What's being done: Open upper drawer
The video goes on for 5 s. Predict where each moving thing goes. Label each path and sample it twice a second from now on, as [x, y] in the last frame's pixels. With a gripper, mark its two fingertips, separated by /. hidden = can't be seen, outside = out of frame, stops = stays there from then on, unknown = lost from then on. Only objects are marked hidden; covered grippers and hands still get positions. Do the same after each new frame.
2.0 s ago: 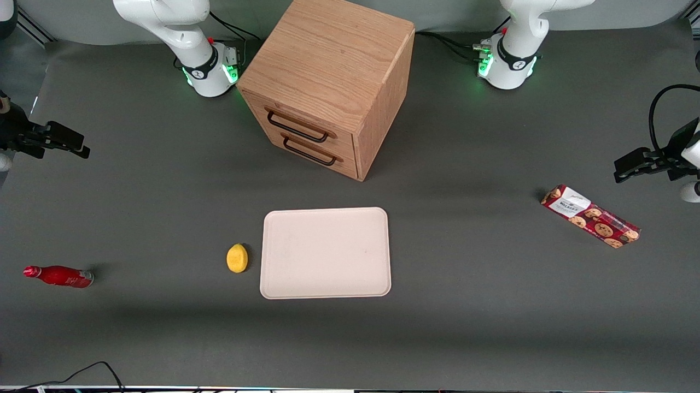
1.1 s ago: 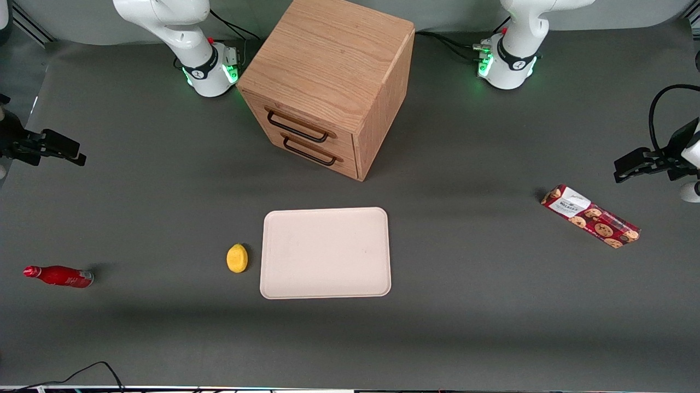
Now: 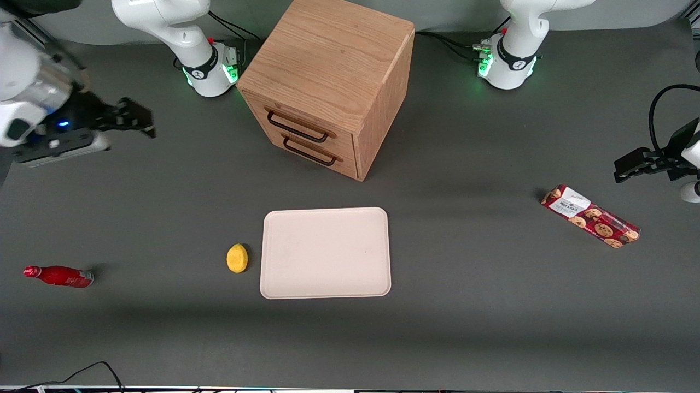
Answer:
gripper: [111, 146]/[153, 135] [192, 122]/[231, 101] [216, 115]/[251, 91] [240, 126]/[268, 98] [255, 144]/[279, 117] [269, 152]/[292, 127] [273, 151]/[294, 125] [276, 150]/[296, 125] [282, 153]/[301, 127] [281, 157]/[297, 130] [282, 165]/[298, 137]

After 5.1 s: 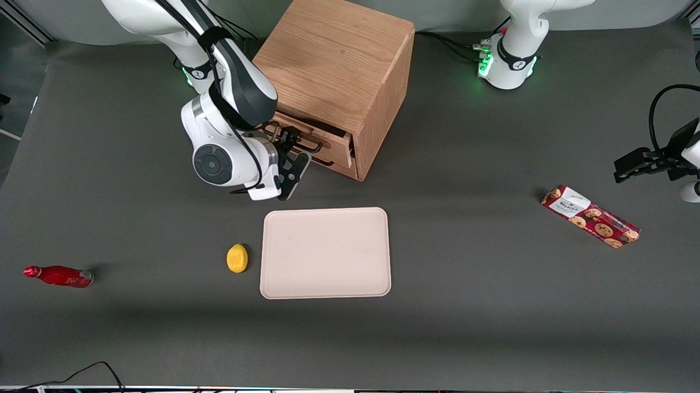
upper wooden drawer with black handle: [320, 91] [316, 100] [311, 108] [306, 117] [301, 126] [296, 135] [291, 144] [286, 152] [282, 159] [278, 166] [278, 166]
gripper: [282, 167]/[297, 140] [279, 176]/[294, 148] [274, 192]/[289, 163] [272, 201]/[286, 173] [264, 211]/[278, 181] [260, 222]/[273, 192] [254, 231]/[268, 201] [250, 237]/[263, 207] [243, 246]/[257, 216] [238, 252]/[252, 222] [237, 254]/[250, 223]

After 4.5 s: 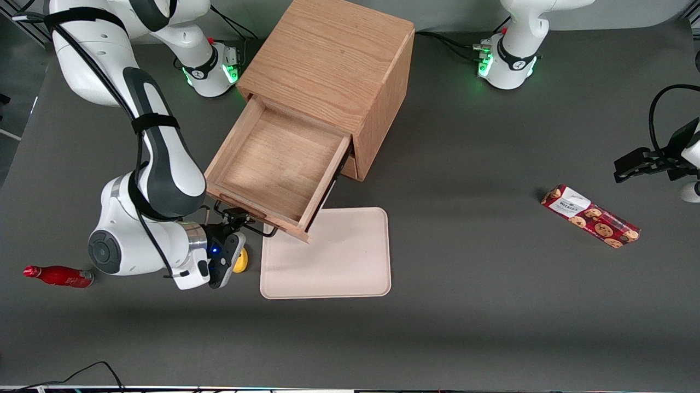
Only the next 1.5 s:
gripper: [239, 252]/[252, 222] [237, 254]/[250, 223] [213, 240]/[230, 206] [151, 186]/[186, 164]

